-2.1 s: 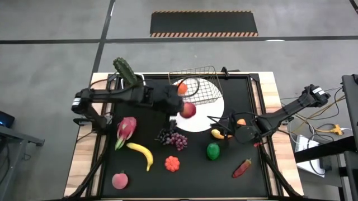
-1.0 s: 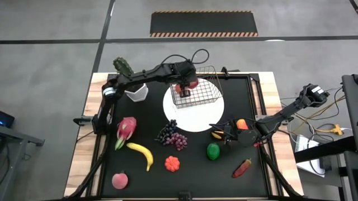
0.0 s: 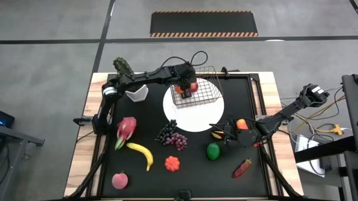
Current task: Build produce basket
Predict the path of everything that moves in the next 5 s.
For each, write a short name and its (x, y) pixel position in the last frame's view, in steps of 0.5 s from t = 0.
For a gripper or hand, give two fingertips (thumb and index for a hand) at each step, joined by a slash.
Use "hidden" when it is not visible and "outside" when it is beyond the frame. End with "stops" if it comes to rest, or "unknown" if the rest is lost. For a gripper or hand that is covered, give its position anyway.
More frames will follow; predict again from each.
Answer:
red apple: (192, 87) (192, 91) (192, 95) (192, 98) stops
yellow mango: (221, 135) (221, 135) (221, 135) (221, 134) (221, 134) (221, 134) (219, 133) (215, 130) (210, 128) (201, 123) (177, 111)
left gripper: (193, 78)/(192, 93) (187, 94)/(184, 111) (180, 110)/(177, 129) (175, 124)/(171, 143) (174, 125)/(170, 143) (172, 126)/(169, 143) (170, 126)/(168, 142) (167, 124)/(165, 136) (163, 122)/(162, 130) (160, 120)/(159, 125) (159, 118)/(159, 123)
right gripper: (214, 127)/(214, 138) (214, 128)/(214, 139) (215, 128)/(214, 139) (216, 128)/(215, 140) (218, 128)/(217, 139) (220, 128)/(218, 139) (221, 128)/(218, 138) (216, 125)/(214, 136) (212, 122)/(209, 133) (204, 117)/(201, 129) (183, 105)/(182, 116)

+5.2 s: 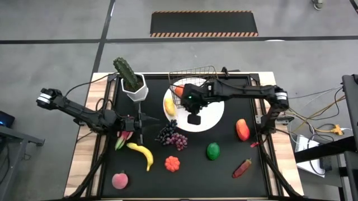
yellow mango: (169, 107) (167, 105) (168, 104) (169, 103) (169, 102) (170, 102) (169, 100) (167, 98) (169, 103) (175, 114) (182, 125)
left gripper: (159, 118)/(158, 123) (159, 113)/(161, 118) (164, 103)/(165, 114) (169, 98)/(168, 113) (170, 97)/(169, 111) (170, 97)/(170, 110) (168, 95)/(168, 108) (164, 93)/(165, 106) (166, 98)/(167, 110) (172, 108)/(173, 121) (178, 119)/(179, 132)
right gripper: (176, 100)/(175, 112) (173, 95)/(173, 111) (196, 112)/(194, 126) (208, 119)/(206, 133) (209, 119)/(206, 133) (209, 119)/(206, 133) (207, 120)/(205, 132) (204, 121)/(202, 130) (200, 121)/(199, 130) (195, 121)/(193, 133) (190, 120)/(188, 135)
human hand: outside outside (260, 3)/(263, 4) (223, 13)/(226, 16) (160, 34)/(166, 37) (39, 58)/(41, 63) outside outside outside outside outside

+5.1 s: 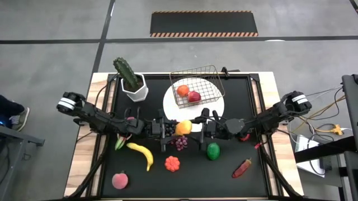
yellow mango: (183, 128) (184, 124) (192, 94) (201, 88) (202, 86) stops
yellow banana: (143, 154) (143, 154) (143, 154) (143, 154) (143, 154) (143, 154) (143, 154) (143, 154) (143, 154) (152, 154) (161, 154)
left gripper: (180, 122)/(180, 135) (180, 117)/(181, 135) (171, 109)/(174, 127) (169, 109)/(173, 127) (169, 109)/(172, 127) (169, 116)/(169, 134) (159, 130)/(156, 147) (145, 145)/(138, 158) (142, 146)/(137, 156) (150, 144)/(147, 152) (159, 141)/(156, 148)
right gripper: (189, 120)/(187, 136) (187, 118)/(185, 131) (192, 88)/(190, 99) (201, 83)/(199, 93) (204, 80)/(202, 92) (197, 80)/(195, 94) (194, 97)/(195, 111) (196, 120)/(200, 133) (196, 122)/(201, 133) stops

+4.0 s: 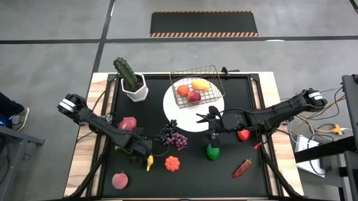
yellow banana: (143, 154) (152, 154) (161, 154) (168, 149) (172, 141) (176, 133) (177, 134) (177, 134) (184, 112) (184, 89) (181, 88)
left gripper: (142, 146)/(137, 156) (150, 144)/(147, 152) (159, 141)/(156, 148) (166, 137)/(163, 143) (170, 131)/(169, 138) (175, 126)/(175, 132) (176, 126)/(176, 132) (176, 123)/(177, 135) (171, 118)/(173, 133) (163, 112)/(168, 127) (162, 111)/(167, 126)
right gripper: (196, 122)/(201, 133) (196, 121)/(202, 134) (195, 121)/(202, 135) (190, 122)/(197, 136) (182, 123)/(189, 137) (174, 123)/(181, 138) (173, 125)/(179, 133) (174, 127)/(179, 131) (182, 109)/(184, 115) (184, 87)/(182, 93) (182, 85)/(180, 91)

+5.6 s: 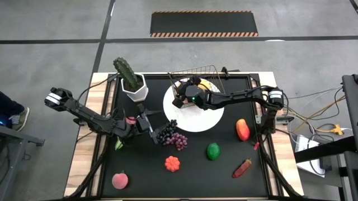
pink dragon fruit: (126, 131) (126, 131) (126, 131) (126, 131) (126, 131) (126, 131) (125, 131) (125, 131) (124, 130) (123, 128) (139, 122)
left gripper: (162, 111)/(167, 126) (162, 111)/(167, 126) (162, 112)/(167, 126) (152, 115)/(152, 131) (136, 121)/(127, 138) (132, 121)/(124, 137) (131, 121)/(123, 136) (131, 121)/(124, 135) (131, 121)/(125, 135) (130, 121)/(125, 134) (140, 117)/(142, 130)
right gripper: (183, 87)/(180, 94) (184, 87)/(179, 96) (183, 84)/(178, 97) (187, 88)/(185, 103) (197, 99)/(198, 113) (196, 97)/(197, 113) (196, 97)/(197, 113) (196, 98)/(197, 114) (195, 99)/(198, 115) stops

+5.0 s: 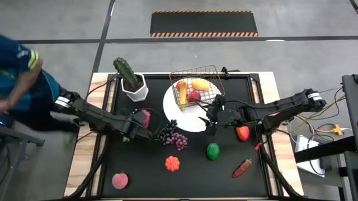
pink dragon fruit: (139, 122) (179, 132) (180, 130) (181, 128) (181, 126) (180, 124) (180, 123) (182, 123) (199, 91) (214, 80) (216, 77)
left gripper: (140, 117)/(142, 130) (175, 124)/(175, 140) (175, 123)/(176, 138) (176, 122)/(177, 137) (175, 120)/(177, 136) (174, 117)/(177, 136) (172, 116)/(177, 135) (168, 114)/(173, 132) (163, 114)/(168, 130) stops
right gripper: (195, 101)/(198, 117) (191, 124)/(198, 138) (188, 123)/(191, 138) (186, 122)/(187, 137) (186, 121)/(187, 135) (185, 119)/(186, 132) (185, 119)/(185, 130) (186, 118)/(187, 129) (201, 87)/(201, 99) (212, 78)/(213, 89) (214, 74)/(215, 85)

